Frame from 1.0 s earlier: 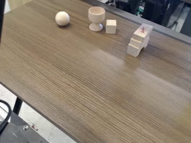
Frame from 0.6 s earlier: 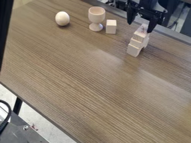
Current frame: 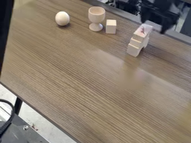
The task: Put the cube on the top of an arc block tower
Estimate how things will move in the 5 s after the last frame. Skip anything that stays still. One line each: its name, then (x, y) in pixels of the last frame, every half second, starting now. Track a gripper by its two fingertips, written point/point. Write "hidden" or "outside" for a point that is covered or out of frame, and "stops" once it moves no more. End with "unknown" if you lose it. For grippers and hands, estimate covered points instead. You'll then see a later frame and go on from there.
black robot gripper: (143, 23)/(162, 34) (158, 27)/(175, 38) (184, 32)/(190, 44) outside outside outside outside outside outside outside (146, 19)/(162, 25)

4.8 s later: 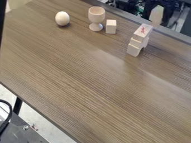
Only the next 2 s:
small wooden cube block: (157, 15) (152, 17) (147, 19) (147, 22) (147, 24)
black robot gripper: (147, 19)/(164, 25) (143, 19)/(159, 25) (139, 20)/(155, 26) (137, 22)/(155, 28) (135, 22)/(156, 29)

